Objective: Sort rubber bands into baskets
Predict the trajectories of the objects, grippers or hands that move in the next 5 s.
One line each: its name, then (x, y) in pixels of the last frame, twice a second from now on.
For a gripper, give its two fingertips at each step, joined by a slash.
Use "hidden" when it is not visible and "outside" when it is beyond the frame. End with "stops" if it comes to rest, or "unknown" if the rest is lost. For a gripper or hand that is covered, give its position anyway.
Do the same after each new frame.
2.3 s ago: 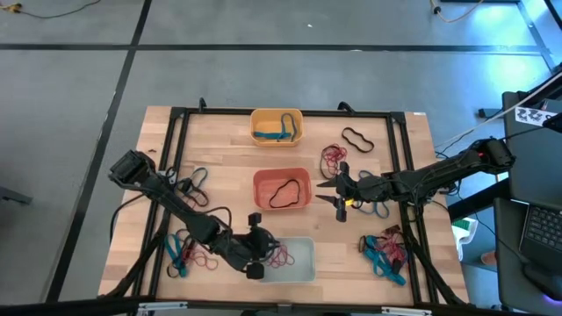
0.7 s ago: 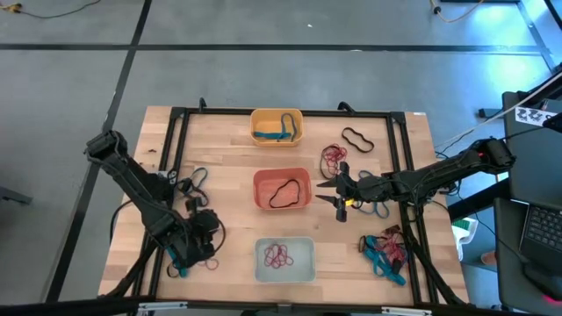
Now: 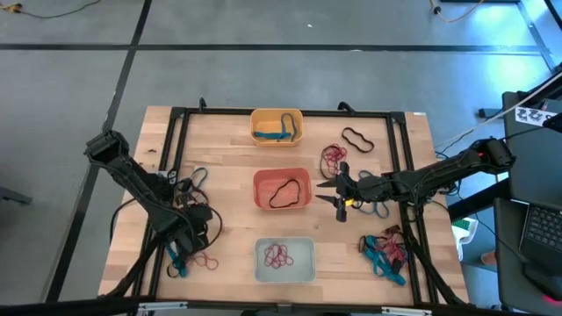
black rubber band: (198, 197) (198, 197) (198, 197) (199, 199) (200, 201) hidden (278, 191) (281, 191) (278, 192) (274, 198) (271, 201)
robot's left gripper: (201, 214)/(204, 222) (199, 214)/(201, 222) (198, 212)/(200, 219) (201, 217)/(201, 218) (222, 217)/(222, 217) (256, 209)/(256, 210) (271, 195)/(271, 195) (275, 190)/(275, 193) (275, 190)/(276, 199) (279, 194)/(279, 203) (272, 195)/(273, 205)

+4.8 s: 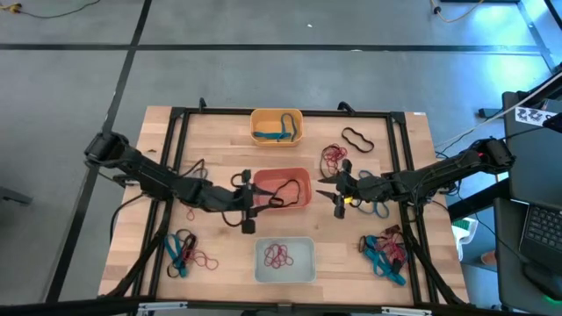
black rubber band: (357, 140) (357, 140) hidden (357, 140) (357, 140) (357, 140) (356, 140) (351, 141) (336, 146) (319, 152) (303, 170)
robot's right gripper: (317, 190)/(318, 181) (323, 166)/(329, 159) (336, 143)/(342, 138) (351, 141)/(358, 137) (355, 146)/(362, 143) (352, 146)/(358, 143) (351, 147)/(355, 145) (351, 137)/(352, 137) (334, 129)/(335, 128) (312, 147)/(312, 146) (296, 169)/(296, 168)

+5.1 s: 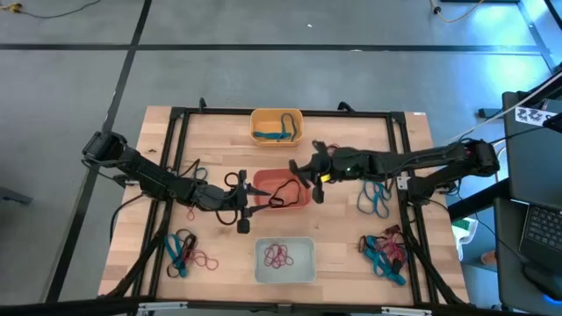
black rubber band: (299, 174) (293, 180) (291, 184) (285, 189) stops
black rubber band: hidden (329, 163) (329, 163) (329, 163) hidden (329, 163) (329, 163) (330, 163) (330, 163) (331, 160) (333, 152)
robot's right gripper: (294, 173)/(294, 172) (288, 181)/(288, 180) (287, 185)/(287, 184) (287, 188)/(289, 178) (313, 175)/(316, 165) (324, 177)/(328, 167) (327, 179)/(330, 170) (328, 183)/(331, 174) (328, 181)/(329, 179) (325, 170)/(325, 170) (330, 148)/(331, 147)

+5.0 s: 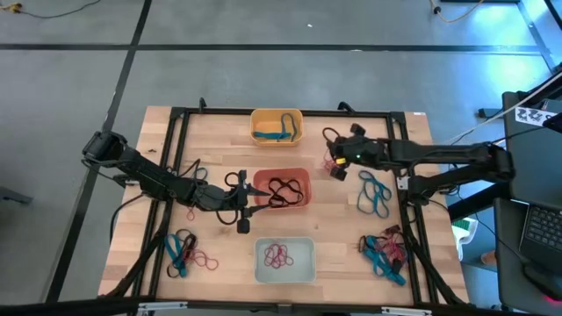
black rubber band: (333, 152) (335, 151) (330, 155) (325, 158) (318, 158) (316, 150) stops
tangled pink rubber band: (333, 160) (333, 160) (331, 163) (329, 166) (321, 169) (319, 166) stops
robot's left gripper: (271, 196)/(271, 205) (271, 196)/(271, 205) (271, 196)/(271, 205) (271, 196)/(271, 205) (274, 190)/(275, 199) (291, 176)/(294, 184) (302, 159)/(305, 167) (308, 155)/(311, 162) (311, 156)/(313, 164) (311, 161)/(311, 162) (309, 153)/(309, 154)
robot's right gripper: (330, 148)/(331, 147) (330, 151)/(330, 150) (335, 142)/(335, 141) (323, 154)/(324, 153) (318, 150)/(318, 149) (318, 142)/(318, 141) (319, 142)/(319, 140) (318, 144)/(318, 143) (316, 147)/(317, 146) (316, 147)/(316, 146) (322, 147)/(323, 146)

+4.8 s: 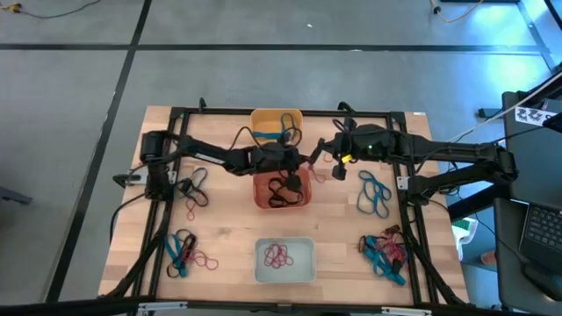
black rubber band: (315, 153) (323, 150) (330, 147) (348, 137) (352, 135) (350, 136) (341, 143) (325, 154) (305, 168) (286, 183) (279, 190)
tangled pink rubber band: (319, 165) (312, 160) (306, 155) (327, 154) (332, 155) (330, 160) (325, 163) stops
robot's left gripper: (309, 159)/(309, 159) (306, 143)/(306, 144) (306, 138)/(306, 138) (318, 146)/(318, 146) (327, 150)/(327, 152) (319, 154)/(322, 161) (304, 162)/(306, 171) (279, 183)/(280, 192) (271, 189)/(272, 199) (260, 184)/(261, 194) (259, 183)/(260, 193)
robot's right gripper: (320, 147)/(320, 146) (326, 149)/(327, 147) (336, 141)/(336, 140) (344, 133)/(345, 132) (348, 132)/(348, 131) (347, 133)/(348, 132) (341, 143)/(341, 141) (326, 150)/(326, 149) (302, 162)/(302, 161) (290, 185)/(290, 184) (286, 192)/(287, 186)

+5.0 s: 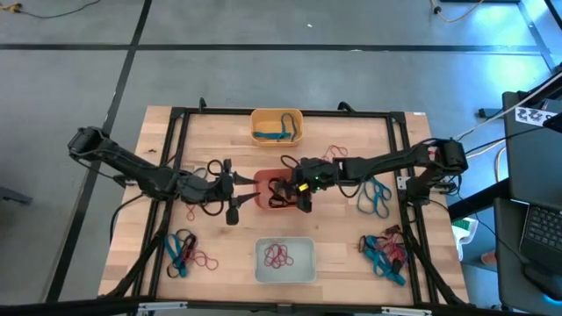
teal rubber band: (372, 195) (372, 195) (372, 195) (372, 195) (372, 195) (372, 195) (372, 195) hidden hidden (323, 156) (316, 130)
robot's right gripper: (286, 192)/(287, 186) (290, 192)/(292, 178) (324, 188)/(328, 174) (350, 198)/(358, 186) (355, 209)/(364, 200) (355, 211)/(363, 204) (357, 206)/(358, 206) (353, 197)/(353, 196) (342, 175)/(342, 175) (320, 153)/(320, 153) (307, 123)/(307, 123)

